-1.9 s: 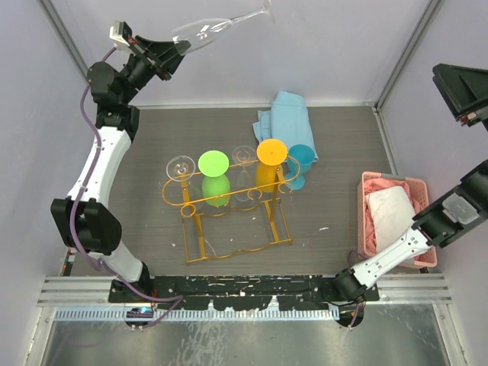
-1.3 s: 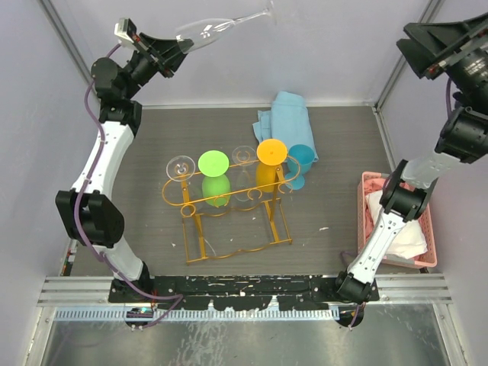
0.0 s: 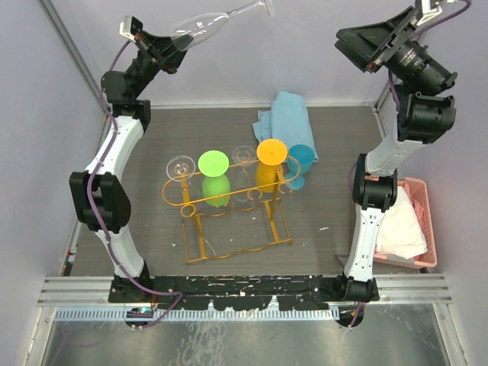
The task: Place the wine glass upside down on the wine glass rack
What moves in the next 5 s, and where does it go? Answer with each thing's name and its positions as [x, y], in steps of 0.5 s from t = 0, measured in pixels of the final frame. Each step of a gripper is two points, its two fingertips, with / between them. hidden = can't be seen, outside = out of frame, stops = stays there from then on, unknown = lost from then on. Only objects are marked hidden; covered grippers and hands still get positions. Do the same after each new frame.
clear champagne flute: [218, 20] [218, 20] [219, 21] [220, 21] [221, 22] [223, 25] [225, 28] [230, 32] [242, 40] [253, 47] [255, 48]
robot's left gripper: [191, 36]/[191, 36] [191, 37]/[191, 36] [193, 37]/[192, 36] [193, 37]/[193, 37] [194, 37]/[194, 37] [196, 40]/[195, 40] [197, 41]/[197, 41] [202, 44]/[202, 44] [216, 51]/[215, 51] [226, 56]/[225, 55] [227, 56]/[226, 55]
robot's right gripper: [338, 30]/[337, 39] [394, 39]/[402, 31] [387, 44]/[396, 37] [381, 42]/[389, 38] [366, 17]/[370, 31] [358, 24]/[362, 36] [341, 35]/[345, 47] [340, 35]/[343, 44] [339, 36]/[340, 43] [334, 34]/[329, 42] [330, 35]/[323, 44]

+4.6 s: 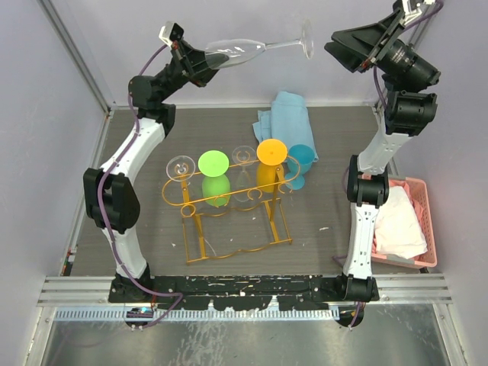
clear champagne flute: [255, 48] [255, 48] [256, 48] [257, 48] [261, 58] [260, 62] [261, 70] [259, 75] [260, 71] [262, 62] [261, 50]
robot's left gripper: [226, 56]/[226, 55] [227, 56]/[226, 55] [227, 55]/[227, 55] [228, 55]/[227, 55] [232, 65]/[232, 65] [229, 67]/[228, 67] [229, 76]/[229, 76] [228, 79]/[227, 79] [228, 77]/[228, 76] [232, 73]/[231, 73] [232, 64]/[232, 64]
robot's right gripper: [332, 33]/[325, 42] [330, 35]/[323, 44] [360, 29]/[365, 26] [397, 98]/[414, 75] [380, 183]/[409, 142] [328, 197]/[365, 150] [198, 233]/[240, 195] [199, 133]/[243, 110] [234, 80]/[273, 69] [289, 59]/[333, 59] [285, 69]/[328, 67]

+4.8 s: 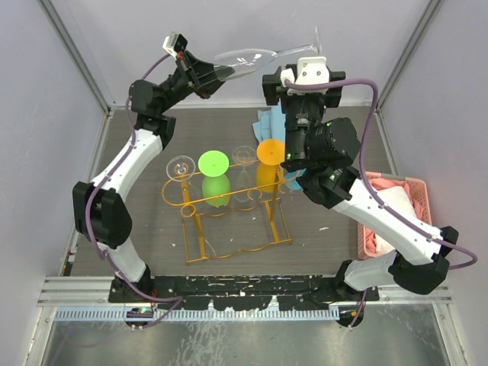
clear champagne flute: [264, 57] [255, 37] [242, 27] [237, 25] [239, 34] [237, 36] [243, 43] [243, 48] stops
robot's left gripper: [233, 69]/[233, 68] [224, 50]/[223, 49] [210, 40]/[210, 40] [211, 41]/[211, 41] [213, 51]/[213, 50] [212, 53]/[211, 52] [217, 57]/[216, 57] [214, 60]/[213, 60] stops
robot's right gripper: [281, 67]/[324, 65] [293, 74]/[336, 72] [330, 45]/[369, 50] [355, 36]/[389, 47] [328, 45]/[346, 57] [316, 47]/[309, 59] [307, 43]/[291, 50] [300, 41]/[283, 45] [302, 40]/[285, 43] [296, 39]/[279, 42] [291, 40]/[280, 41]

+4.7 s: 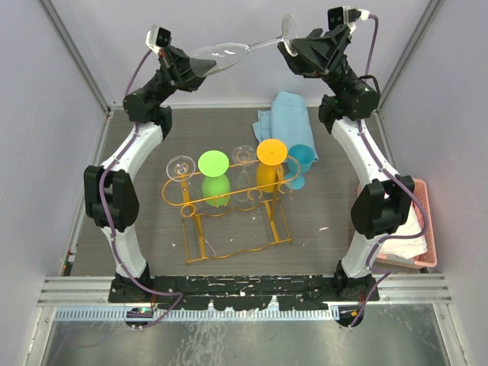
clear champagne flute: [242, 50] [240, 50] [238, 50] [258, 37] [288, 41] [311, 69] [328, 108] [325, 149] [307, 187] [301, 191] [296, 193]
robot's left gripper: [214, 61]/[214, 61] [214, 61]/[213, 60] [214, 57]/[207, 54] [210, 56]/[197, 50] [179, 56]/[169, 50] [164, 67]/[160, 60] [160, 82]/[160, 74] [158, 87]/[159, 78] stops
robot's right gripper: [291, 40]/[278, 42] [290, 39]/[285, 40] [284, 45]/[283, 45] [294, 41]/[293, 41] [328, 32]/[327, 32] [330, 56]/[330, 57] [340, 101]/[340, 101] [333, 147]/[334, 148] [316, 178]/[316, 179] [311, 177]/[311, 177] [310, 182]/[310, 183]

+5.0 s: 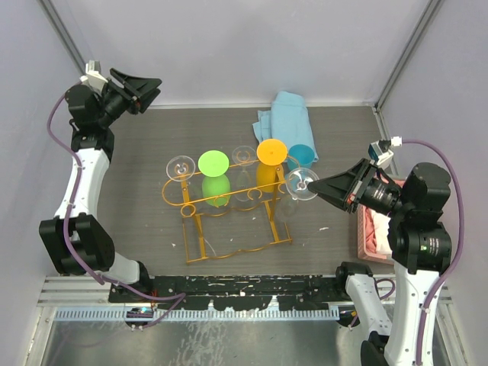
clear champagne flute: [296, 193] [295, 191] [294, 189] [294, 197] [294, 204] [293, 201] [292, 199] [303, 196] [315, 192] [302, 198] [297, 198]
robot's right gripper: [310, 182]/[310, 183] [309, 180]/[309, 180] [309, 175]/[309, 176] [310, 181]/[310, 181] [308, 193]/[308, 194] [308, 190]/[308, 191] [306, 184]/[306, 185] [309, 189]/[309, 189] [323, 179]/[324, 180] [313, 184]/[313, 184] [307, 185]/[307, 186]

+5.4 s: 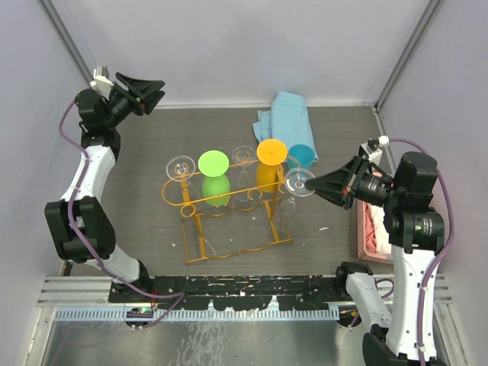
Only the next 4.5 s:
clear champagne flute: [293, 197] [292, 193] [300, 194] [311, 196] [327, 171] [344, 139] [360, 125] [353, 134] [347, 143] [336, 152]
robot's left gripper: [163, 91]/[162, 82] [163, 91]/[162, 82] [163, 90]/[162, 80] [163, 89]/[162, 79] [163, 89]/[162, 79] [162, 87]/[161, 77] [169, 84]/[168, 75] [184, 86]/[184, 77] [191, 88]/[192, 80] [199, 95]/[202, 87]
robot's right gripper: [307, 181]/[307, 182] [307, 175]/[307, 176] [309, 190]/[310, 191] [318, 187]/[319, 188] [329, 161]/[330, 162] [349, 121]/[349, 122] [369, 113]/[369, 114] [372, 120]/[372, 121] [356, 139]/[356, 140] [341, 153]/[341, 153]

